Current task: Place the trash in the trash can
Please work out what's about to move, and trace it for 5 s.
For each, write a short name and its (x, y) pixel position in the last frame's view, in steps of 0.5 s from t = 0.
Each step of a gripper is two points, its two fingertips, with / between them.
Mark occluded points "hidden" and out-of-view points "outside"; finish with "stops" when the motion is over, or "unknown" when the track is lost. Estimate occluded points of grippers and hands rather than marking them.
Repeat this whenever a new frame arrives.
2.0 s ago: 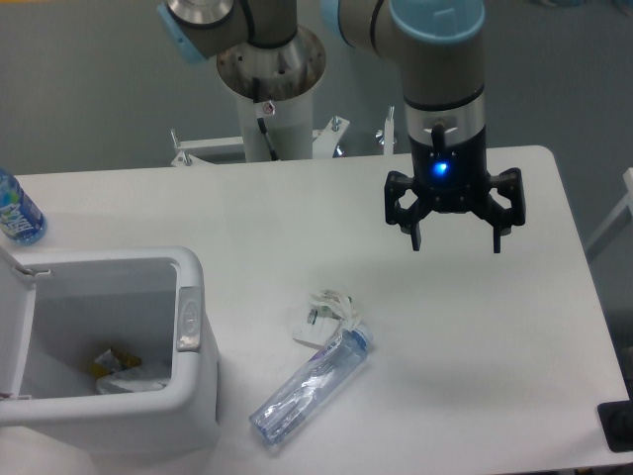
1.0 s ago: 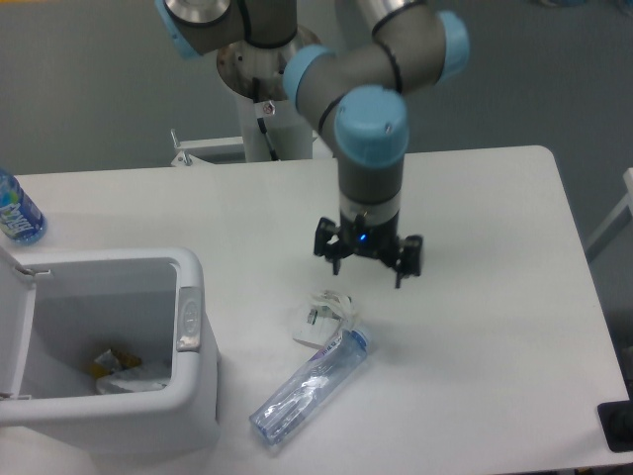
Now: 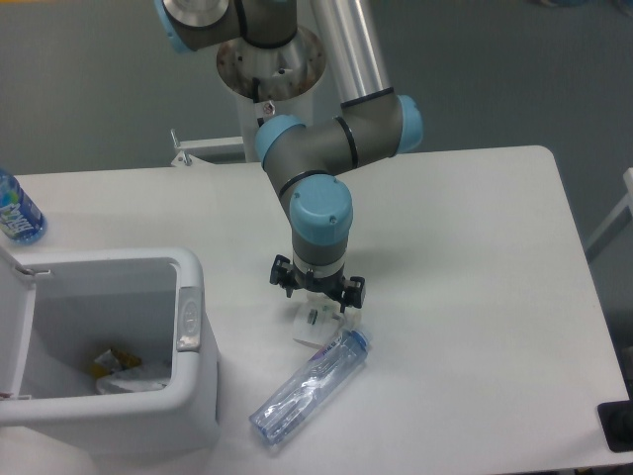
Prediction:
crumpled white wrapper: (325, 318) (325, 315) (326, 301) (323, 279) (263, 276) (125, 298) (104, 339) (136, 363) stops
gripper: (342, 307)/(293, 293) (345, 304)/(317, 296) (340, 302)/(340, 302) (342, 280)/(342, 280) (297, 274)/(297, 274) (118, 306)/(117, 306) (146, 304)/(58, 281) (288, 297)/(207, 297) (420, 308)/(349, 317) (391, 345)/(338, 322) (368, 381)/(320, 351)

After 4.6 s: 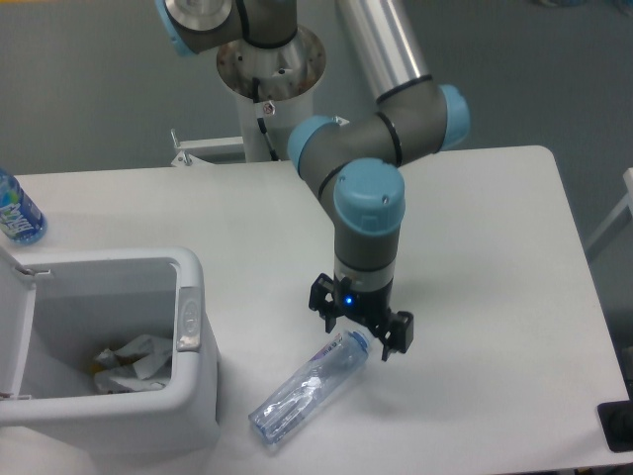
clear empty plastic bottle: (312, 387) (312, 387) (312, 387) (312, 389) (312, 399) (310, 403) (334, 410) (270, 382) (100, 347) (91, 342) (107, 344)
gripper: (385, 353)/(334, 326) (365, 384)/(318, 353) (361, 386)/(316, 355) (357, 386)/(314, 356) (349, 383)/(321, 363) (349, 386)/(321, 366) (370, 388)/(332, 369) (319, 363)/(266, 349) (134, 318)/(80, 297) (122, 327)/(51, 295) (170, 326)/(88, 296)

